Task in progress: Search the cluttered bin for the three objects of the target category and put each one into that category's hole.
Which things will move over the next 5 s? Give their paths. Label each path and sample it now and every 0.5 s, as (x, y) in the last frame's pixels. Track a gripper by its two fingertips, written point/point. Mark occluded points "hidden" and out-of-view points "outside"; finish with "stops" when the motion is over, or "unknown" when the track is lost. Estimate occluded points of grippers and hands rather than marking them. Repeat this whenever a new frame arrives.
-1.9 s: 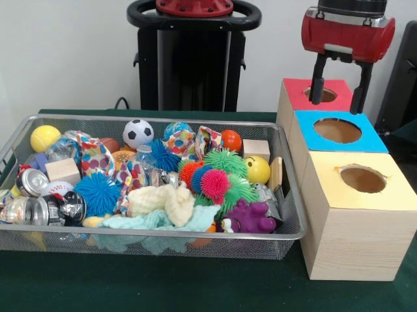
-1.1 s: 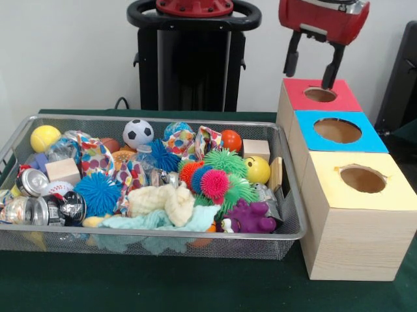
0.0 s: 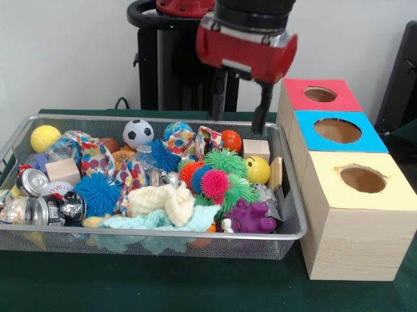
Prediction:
gripper: (244, 130)/(213, 119) (219, 174)/(188, 165) (202, 196)/(172, 188) (177, 203)/(146, 196) (142, 211)/(111, 205) (130, 218)/(100, 213) (121, 225)/(93, 220) (117, 228)/(89, 225) (122, 223)/(95, 221) (128, 219)/(102, 217) (128, 219)/(102, 218)

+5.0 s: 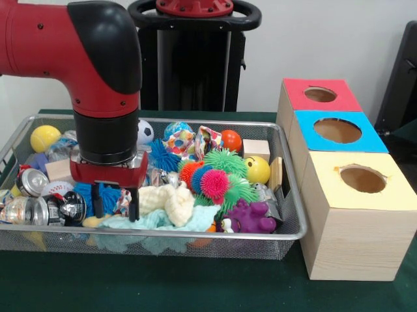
mint green cloth: (156, 229) (157, 229) (159, 230) (159, 231) (160, 232) (161, 232) (169, 231) (175, 221) (180, 200) (196, 185) (194, 183)
yellow plush duck: (102, 228) (102, 228) (103, 229) (103, 229) (103, 231) (104, 230) (107, 229) (110, 230) stops
cream cloth: (163, 203) (163, 203) (169, 203) (170, 203) (170, 203) (170, 203) (177, 202) (181, 191) (190, 182) (184, 178) (182, 182)
gripper: (127, 219)/(101, 218) (121, 219)/(94, 217) (133, 224)/(108, 223) (134, 224)/(109, 223) (134, 230)/(109, 229) (132, 230)/(114, 230) (141, 227)/(141, 227) (156, 211)/(156, 211) (180, 160)/(180, 160) (213, 139)/(213, 139) (214, 138)/(203, 138)

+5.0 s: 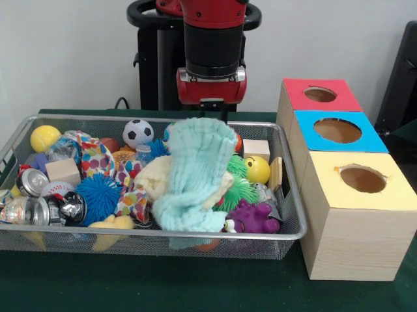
mint green cloth: (196, 181) (182, 191) stops
cream cloth: (183, 181) (172, 190) stops
gripper: (211, 138)/(209, 138) (218, 137)/(194, 137) (219, 122)/(195, 122) (216, 86)/(191, 85) (211, 93)/(186, 91) (204, 122)/(178, 120) (195, 141)/(168, 139) (188, 157)/(160, 155) (168, 181)/(140, 178) (137, 196)/(111, 192) (126, 209)/(101, 206)

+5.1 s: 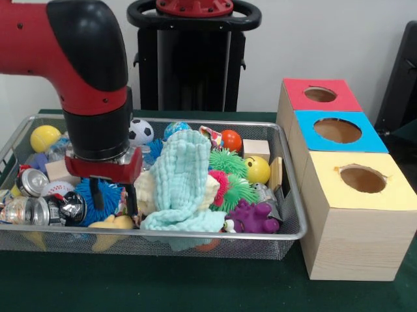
mint green cloth: (182, 191) (180, 192) (180, 192) (180, 192) (180, 192) (180, 192) (182, 192) (182, 192) (182, 192) (185, 191) (192, 189)
yellow plush duck: (111, 231) (112, 233) (113, 235) (111, 236) (111, 237) (111, 236) (117, 215) (123, 177) (141, 150) (184, 126) (232, 90)
blue spiky ball: (98, 198) (98, 205) (98, 206) (97, 208) (97, 210) (97, 209) (99, 205) (100, 202) (102, 202) (113, 204) (137, 210)
polka dot cloth: (113, 175) (112, 177) (112, 177) (112, 177) (112, 178) (112, 179) (112, 178) (112, 176) (112, 175) (110, 176) (104, 178)
gripper: (126, 212)/(101, 209) (132, 228)/(108, 226) (133, 230)/(109, 229) (130, 236)/(105, 235) (126, 240)/(105, 239) (112, 238)/(112, 238) (117, 222)/(116, 222) (122, 169)/(122, 169) (138, 146)/(137, 145) (186, 125)/(186, 125) (236, 86)/(236, 86)

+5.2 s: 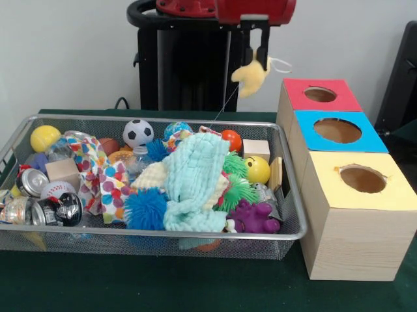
mint green cloth: (195, 189) (186, 192) stops
yellow plush duck: (251, 75) (278, 57) (278, 64) (278, 70) (289, 68) (298, 70) (298, 82) (300, 81) (306, 79) (316, 86) (320, 88)
cream cloth: (180, 184) (170, 187) stops
blue spiky ball: (146, 212) (134, 220) stops
gripper: (253, 67)/(253, 67) (277, 51)/(277, 51) (276, 64)/(275, 64) (273, 65)/(273, 65) (290, 61)/(290, 61) (296, 67)/(296, 67) (296, 80)/(296, 80) (299, 74)/(299, 74) (304, 74)/(304, 74) (315, 81)/(315, 81) (319, 83)/(319, 83)

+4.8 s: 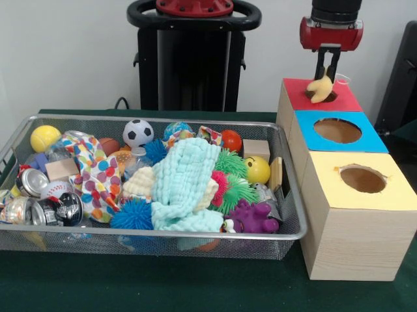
yellow plush duck: (321, 88) (319, 88) (310, 92) (311, 92) (311, 91) (311, 89) (310, 87) (313, 88) (315, 90) stops
gripper: (319, 83)/(319, 83) (316, 84)/(316, 84) (305, 93)/(305, 93) (306, 93)/(306, 93) (306, 93)/(306, 93) (321, 94)/(301, 93) (316, 97)/(295, 95) (307, 96)/(285, 94) (308, 92)/(286, 89) (312, 84)/(290, 82) (315, 78)/(298, 77)

